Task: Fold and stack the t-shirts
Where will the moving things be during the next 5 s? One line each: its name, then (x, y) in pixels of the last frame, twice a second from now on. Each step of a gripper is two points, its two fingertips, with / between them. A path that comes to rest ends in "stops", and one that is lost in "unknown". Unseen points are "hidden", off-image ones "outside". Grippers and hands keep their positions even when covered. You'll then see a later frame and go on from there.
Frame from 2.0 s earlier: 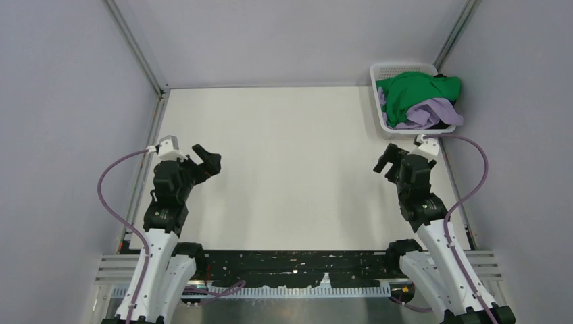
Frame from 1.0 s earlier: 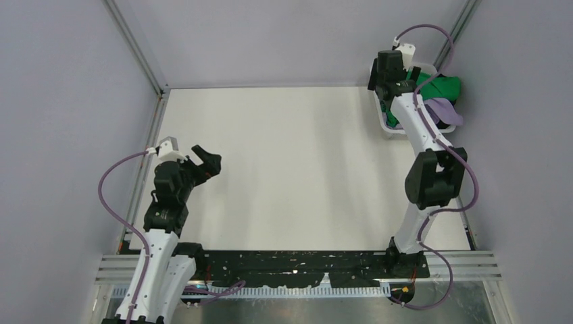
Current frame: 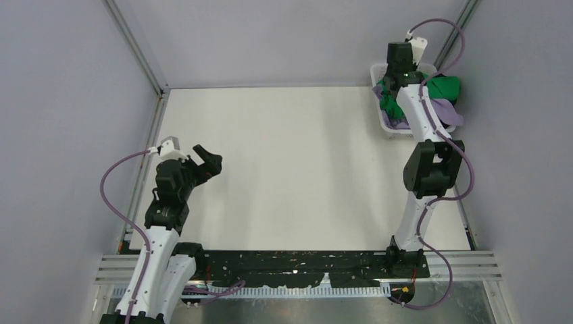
green t-shirt: (414, 94) (391, 60) (317, 81) (299, 145) (303, 166) (302, 164) (302, 164) (302, 163) (298, 161) (291, 160) (285, 158)
robot's left gripper: (198, 167)/(219, 156) (202, 167)/(223, 157) (203, 168)/(224, 158) (195, 171)/(215, 159) (214, 188)/(234, 176) (260, 205)/(281, 205) (293, 197)/(312, 201) (292, 199)/(299, 201) (284, 200)/(284, 201) (263, 173)/(264, 173) (194, 133)/(195, 133)
robot's right gripper: (400, 80)/(401, 81) outside (329, 35)/(331, 35) (295, 104)/(297, 104) (292, 141)/(316, 141) (324, 152)/(349, 155) (334, 168)/(359, 172) (325, 172)/(347, 174) (313, 179)/(326, 179) (328, 161)/(329, 161) (384, 118)/(386, 117)

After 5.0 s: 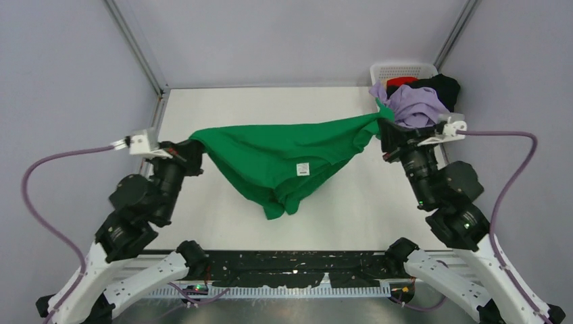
green t-shirt: (285, 158) (300, 151) (289, 114) (288, 119) (295, 148) (295, 147) (295, 147) (297, 153) (301, 172) (289, 182) (274, 182)
robot's left gripper: (203, 135)/(204, 135) (184, 112)/(185, 112) (190, 43)/(191, 43) (209, 137)/(209, 137) (224, 174)/(225, 173) (217, 160)/(239, 150) (251, 130)/(271, 121) (254, 136)/(272, 125) (245, 151)/(263, 140) (228, 187)/(247, 174) (223, 211)/(242, 198)
robot's right gripper: (379, 119)/(380, 119) (397, 99)/(399, 99) (374, 54)/(376, 54) (367, 114)/(369, 114) (358, 160)/(360, 160) (352, 151)/(379, 151) (277, 182)/(298, 175) (272, 201)/(292, 194) (294, 245)/(313, 231) (322, 193)/(346, 194) (303, 168)/(326, 169)

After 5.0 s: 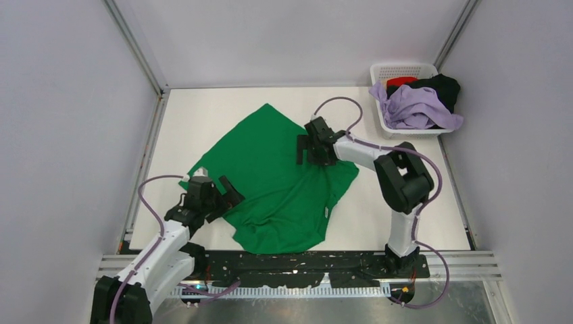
green t-shirt: (273, 182) (273, 168) (277, 168) (277, 168) (277, 168) (277, 168) (278, 169) (278, 169) (278, 169) (282, 170) (285, 170)
robot's left gripper: (224, 211)/(243, 198) (254, 212)/(275, 205) (261, 212)/(283, 216) (238, 183)/(260, 174) (231, 185)/(253, 175) (231, 185)/(252, 174) (228, 183)/(249, 172) stops
robot's right gripper: (298, 164)/(321, 164) (284, 130)/(305, 130) (297, 125)/(318, 125) (303, 150)/(326, 147) (298, 224)/(318, 212) (296, 225)/(315, 215) (326, 248)/(349, 240) (319, 214)/(341, 214) (316, 208)/(337, 213) (339, 207)/(361, 217) (357, 196)/(382, 203)

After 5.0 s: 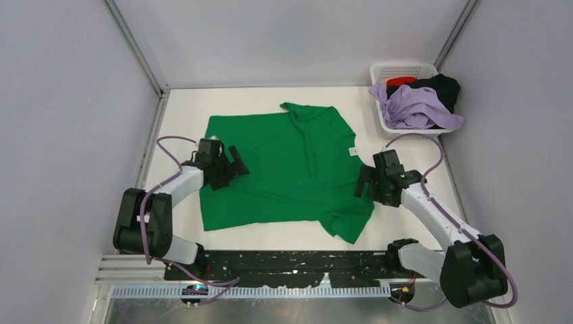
green t-shirt: (285, 170) (285, 170) (285, 170) (286, 170) (286, 171) (286, 172) (291, 185) stops
robot's left gripper: (227, 183)/(247, 171) (232, 189)/(253, 178) (238, 201)/(258, 189) (235, 197)/(254, 185) (232, 183)/(252, 173) (240, 189)/(261, 178) (241, 209)/(262, 201) (245, 173)/(265, 163) (238, 175)/(258, 164) stops
robot's right gripper: (357, 195)/(382, 202) (323, 228)/(345, 226) (331, 223)/(355, 227) (344, 217)/(367, 224) (331, 188)/(353, 190) (329, 193)/(354, 194) (338, 221)/(364, 222) (311, 120)/(335, 120) (297, 120)/(311, 111) (300, 129)/(311, 119) (303, 128)/(308, 124)

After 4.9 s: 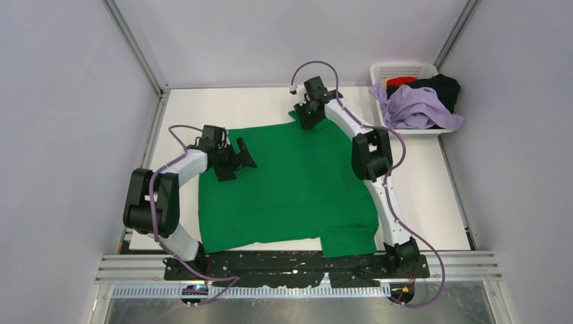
green t-shirt: (291, 185) (291, 184) (291, 183) (291, 182) (293, 177) (293, 176) (293, 176) (293, 176) (297, 173) stops
robot's left gripper: (236, 176)/(255, 165) (236, 175)/(255, 164) (235, 175)/(254, 163) (234, 174)/(253, 162) (233, 174)/(252, 161) (234, 173)/(253, 161) (234, 169)/(252, 156) (236, 166)/(253, 151) (244, 154)/(260, 138) (243, 149)/(260, 134) (235, 166)/(254, 153)
robot's right gripper: (303, 128)/(309, 124) (307, 125)/(310, 122) (307, 124)/(310, 121) (315, 112)/(317, 110) (327, 84)/(329, 82) (319, 86)/(336, 72) (321, 108)/(345, 107) (324, 163)/(347, 165) (337, 171)/(359, 178) (341, 164)/(364, 171) (337, 159)/(360, 165)

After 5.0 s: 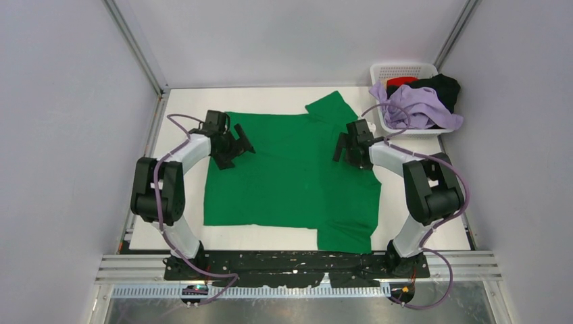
robot's left gripper: (235, 165)/(254, 151) (235, 167)/(253, 153) (224, 160)/(244, 146) (201, 222)/(221, 204) (208, 221)/(220, 208) (216, 209)/(216, 209) (215, 211)/(216, 210) (216, 212)/(216, 212) (217, 214)/(217, 214) (218, 217)/(218, 216) (219, 225)/(219, 224)
robot's right gripper: (337, 159)/(360, 166) (336, 151)/(359, 158) (344, 143)/(367, 151) (355, 152)/(379, 161) (356, 153)/(380, 162) (359, 155)/(384, 164) (346, 183)/(373, 187) (340, 239)/(361, 235) (345, 241)/(362, 240) (355, 239)/(357, 239) (357, 245)/(359, 245)

